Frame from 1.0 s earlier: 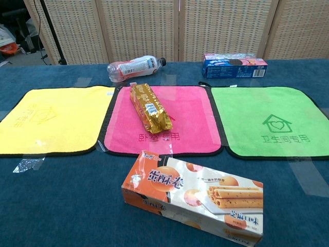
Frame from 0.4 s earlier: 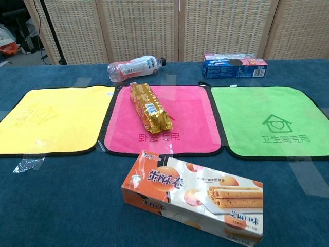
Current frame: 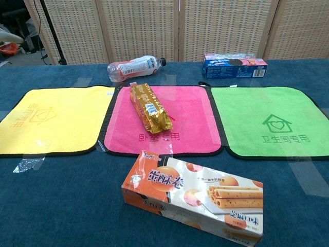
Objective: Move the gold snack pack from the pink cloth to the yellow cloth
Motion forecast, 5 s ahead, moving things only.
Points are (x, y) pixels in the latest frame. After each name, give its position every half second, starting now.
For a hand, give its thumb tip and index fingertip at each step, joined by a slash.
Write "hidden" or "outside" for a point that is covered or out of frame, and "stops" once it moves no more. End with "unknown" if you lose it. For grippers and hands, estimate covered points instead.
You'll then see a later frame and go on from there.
gold snack pack: (150, 108) (150, 108) (150, 108) (149, 108) (138, 108) (114, 107) (100, 107) (80, 105) (63, 104) (53, 103) (58, 103)
five-fingered robot hand: (0, 59)/(23, 41) (126, 61)/(161, 63) (169, 91)/(186, 100) (174, 107)/(184, 120) (152, 105)/(160, 122) (124, 105)/(133, 120) (109, 104)/(118, 120) (86, 102)/(96, 118) (66, 99)/(76, 114) (56, 96)/(66, 112) (64, 82)/(91, 85)

